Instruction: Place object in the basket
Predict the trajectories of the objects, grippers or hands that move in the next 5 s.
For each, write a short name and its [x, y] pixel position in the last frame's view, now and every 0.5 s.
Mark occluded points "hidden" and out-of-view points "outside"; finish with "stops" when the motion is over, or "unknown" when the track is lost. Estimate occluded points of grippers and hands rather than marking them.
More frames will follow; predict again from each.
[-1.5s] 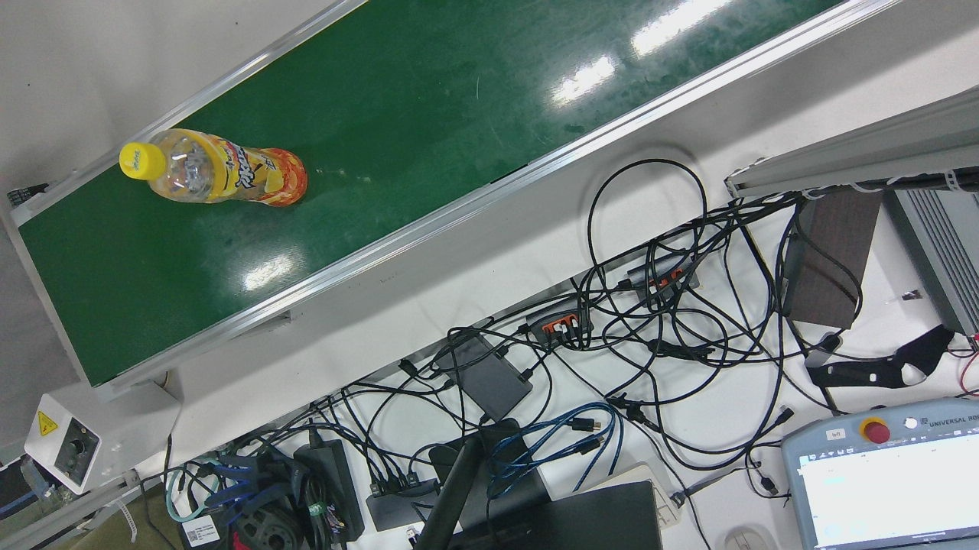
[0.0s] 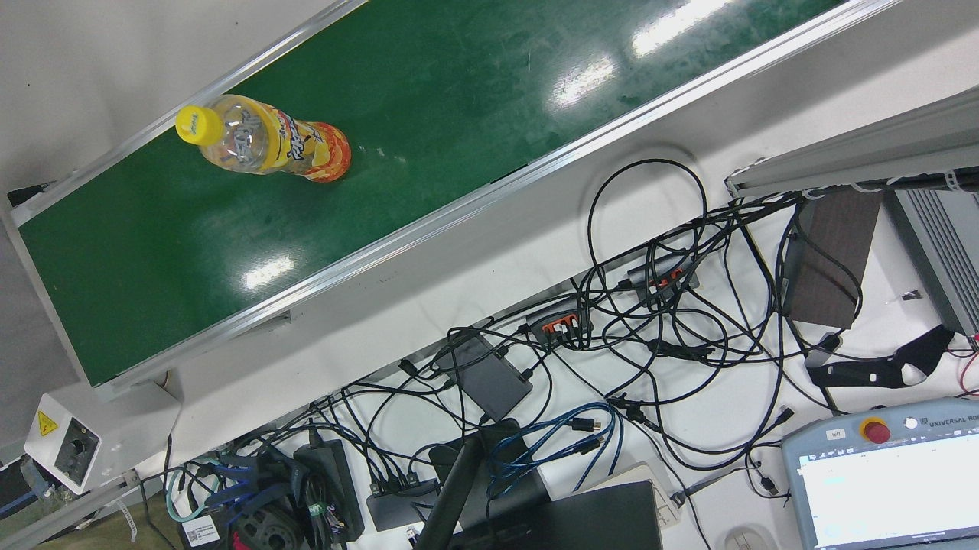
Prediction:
iced tea bottle with yellow cap: [268, 141] [285, 130] [302, 120] [321, 109] [339, 98] [358, 86] [377, 74] [397, 63] [418, 52] [439, 41] [460, 31]

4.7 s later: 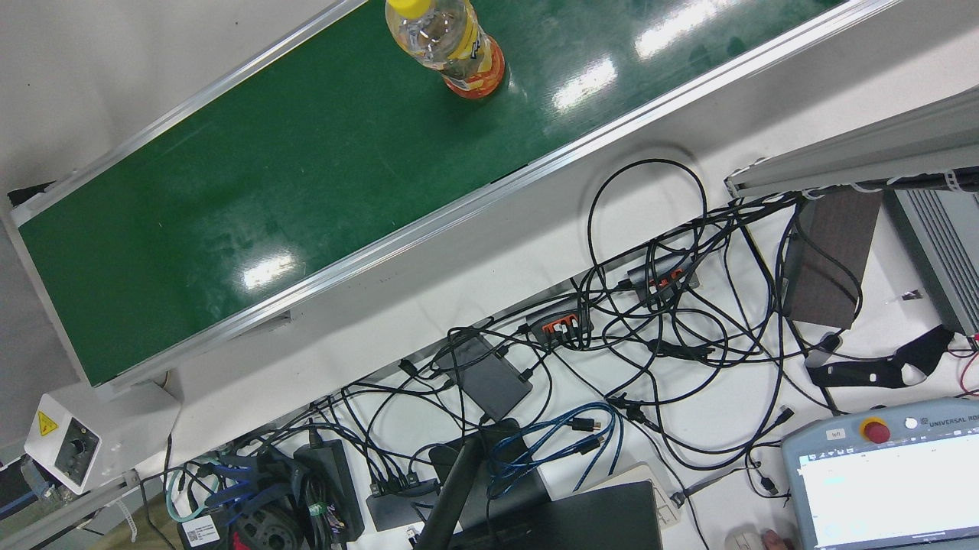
iced tea bottle with yellow cap: [447, 37] [468, 28] [489, 20] [511, 12] [534, 8] [557, 5] [579, 3] [600, 2] [619, 1] [637, 0] hidden

